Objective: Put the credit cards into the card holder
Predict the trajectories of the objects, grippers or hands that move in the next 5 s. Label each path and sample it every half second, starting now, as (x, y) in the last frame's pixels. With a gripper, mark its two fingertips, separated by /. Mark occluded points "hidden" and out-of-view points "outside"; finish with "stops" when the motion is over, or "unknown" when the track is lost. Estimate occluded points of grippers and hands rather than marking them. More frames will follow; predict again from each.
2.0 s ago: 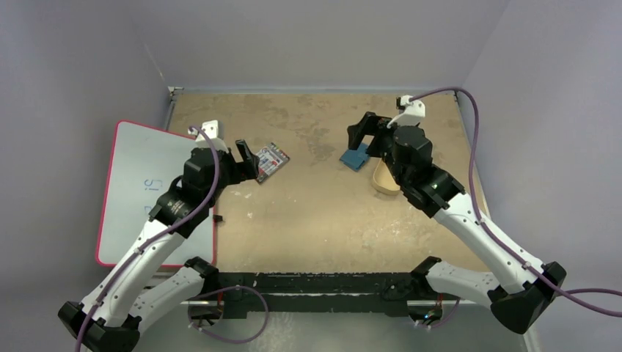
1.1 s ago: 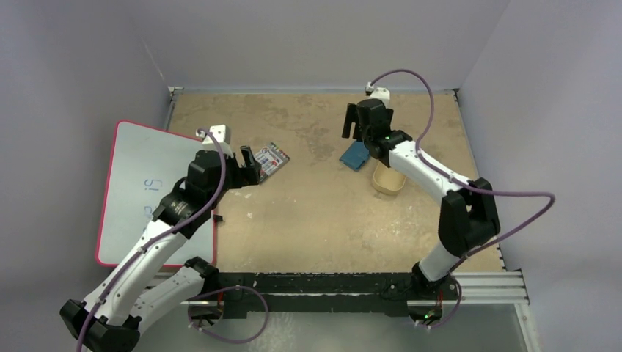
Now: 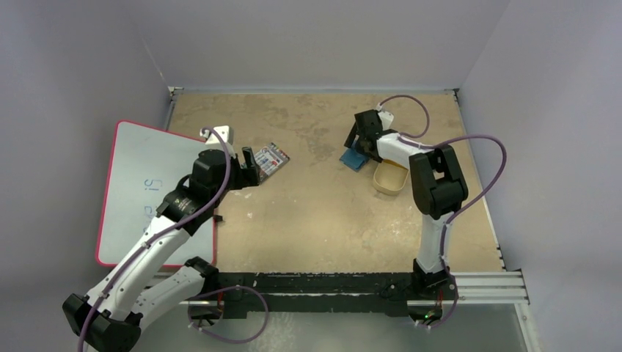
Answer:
blue card holder: (356, 157) (347, 157) (342, 158) (342, 158) (342, 158) (340, 155) (346, 167) (333, 180) (319, 192) (306, 204) (303, 206)
robot's left gripper: (232, 169)/(259, 167) (229, 167)/(255, 165) (228, 168)/(253, 165) (234, 170)/(259, 167) (232, 170)/(257, 166) (233, 173)/(258, 169) (232, 173)/(257, 170) (198, 167)/(224, 158) (183, 169)/(208, 157) (223, 168)/(236, 164) (280, 199)/(281, 199)
robot's right gripper: (353, 145)/(373, 155) (352, 146)/(360, 149) (350, 151)/(350, 151) (337, 157)/(354, 163) (340, 158)/(354, 164) (348, 156)/(348, 156) (352, 164)/(352, 164) (348, 185)/(348, 185) (313, 209)/(313, 209) (320, 194)/(326, 193) (319, 203)/(327, 204)

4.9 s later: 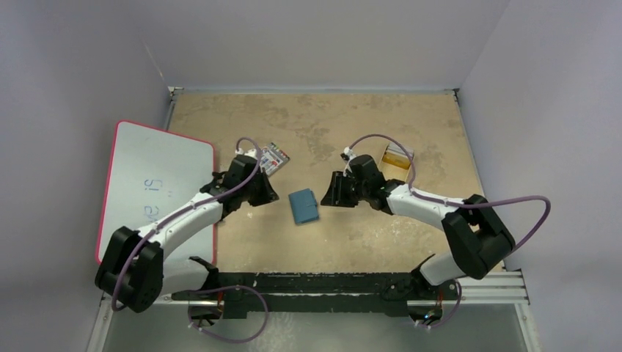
blue card holder: (303, 206) (303, 206) (311, 202) (316, 201) (318, 200) (317, 200) (313, 199) (307, 200) (307, 203) stops
robot's left gripper: (277, 197)/(278, 197) (288, 206)/(289, 205) (299, 207)/(300, 207) (304, 208)/(305, 207) (308, 206)/(309, 206) (305, 209)/(306, 209) (306, 208)/(306, 208) (306, 208)/(306, 207) (279, 196)/(283, 194) (284, 202)/(290, 200) (296, 197)/(305, 195)
robot's right gripper: (322, 202)/(329, 203) (311, 208)/(322, 209) (310, 203)/(319, 205) (308, 199)/(317, 199) (320, 191)/(336, 192) (315, 201)/(330, 203) (308, 194)/(319, 196) (305, 199)/(313, 203) (303, 197)/(310, 198) (313, 195)/(321, 195) (319, 201)/(319, 201)

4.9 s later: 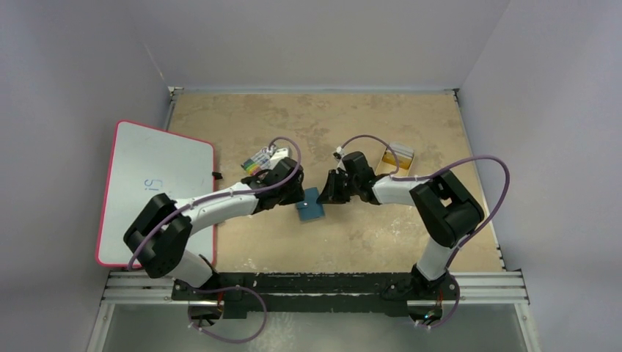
blue card holder: (309, 204) (309, 204) (309, 204) (312, 205) (316, 206) (322, 205) (322, 206) (321, 207) (322, 209) (322, 209) (329, 209)
robot's left gripper: (295, 196)/(303, 194) (298, 203)/(309, 202) (301, 200)/(304, 200) (295, 196)/(297, 196) (304, 196)/(306, 195) (308, 195)/(309, 195) (301, 198)/(302, 198) (292, 202)/(294, 202) (285, 206)/(287, 206) (280, 207)/(287, 206) (308, 191)/(316, 190)
robot's right gripper: (318, 201)/(319, 201) (318, 201)/(318, 201) (317, 201)/(317, 201) (323, 203)/(323, 204) (315, 200)/(327, 200) (312, 203)/(326, 202) (317, 201)/(330, 201) (327, 199)/(339, 199) (338, 203)/(348, 204) (338, 208)/(346, 208) (338, 208)/(344, 208)

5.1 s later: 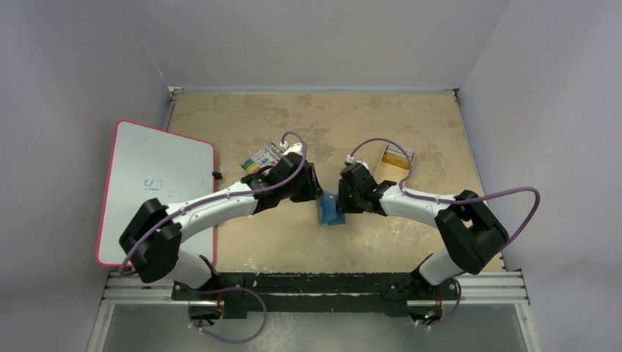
blue card holder: (331, 209) (329, 209) (329, 210) (326, 210) (324, 206) (323, 201) (320, 204) (318, 206) stops
robot's left gripper: (313, 194)/(322, 192) (314, 204)/(327, 203) (317, 200)/(330, 201) (319, 206)/(332, 208) (318, 199)/(319, 199) (308, 198)/(309, 198) (302, 207)/(303, 207) (302, 206)/(303, 206) (296, 212)/(298, 212) stops
robot's right gripper: (337, 208)/(344, 208) (337, 208)/(343, 208) (337, 208)/(343, 208) (337, 208)/(343, 208) (337, 207)/(343, 207) (334, 199)/(343, 200) (328, 203)/(336, 205) (331, 201)/(335, 201) (332, 201)/(334, 201) stops

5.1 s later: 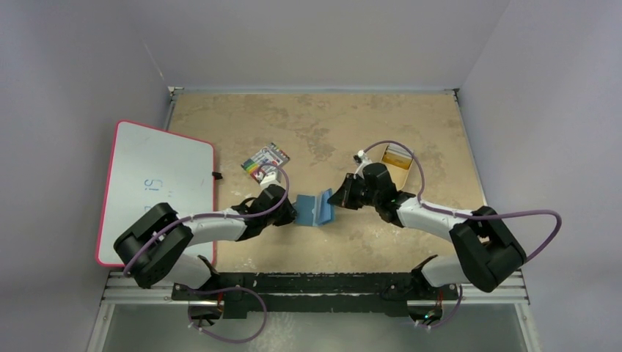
robot's left gripper: (296, 213)/(297, 213) (297, 213)/(298, 213) (297, 213)/(298, 213) (294, 215)/(299, 213) (292, 205)/(302, 202) (288, 211)/(299, 209) (291, 211)/(298, 210) (300, 211)/(301, 211) (302, 200)/(310, 198) (310, 202)/(320, 199) (319, 197)/(328, 193)
robot's right gripper: (328, 200)/(328, 200) (325, 200)/(325, 200) (324, 200)/(324, 200) (325, 202)/(325, 202) (327, 203)/(328, 203) (327, 201)/(329, 201) (329, 203)/(330, 203) (336, 201)/(341, 201) stops

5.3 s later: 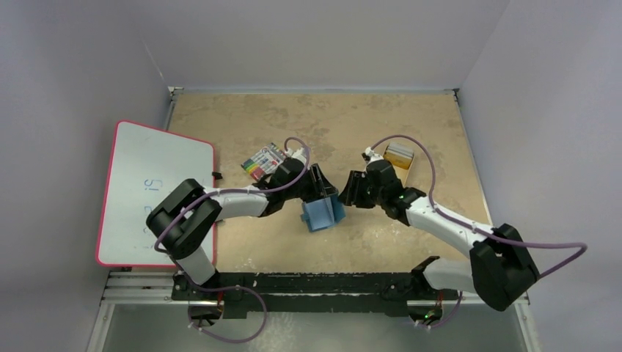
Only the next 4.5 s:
blue card holder: (324, 211) (327, 211) (327, 211) (329, 212) (332, 213) (333, 213) (333, 213) (333, 213) (336, 210) (339, 210)
robot's left gripper: (329, 194)/(337, 191) (335, 191)/(343, 188) (330, 191)/(338, 188) (301, 191)/(311, 187) (307, 213)/(316, 209) (315, 213)/(325, 210) (321, 214)/(329, 212) (310, 213)/(318, 211) (309, 211)/(318, 209) (316, 211)/(327, 207)
robot's right gripper: (339, 198)/(349, 199) (333, 197)/(342, 197) (326, 205)/(335, 205) (329, 208)/(339, 208) (329, 209)/(339, 209) (329, 209)/(338, 209) (328, 209)/(338, 210) (329, 209)/(338, 209) (335, 205)/(346, 204) (336, 209)/(348, 208)

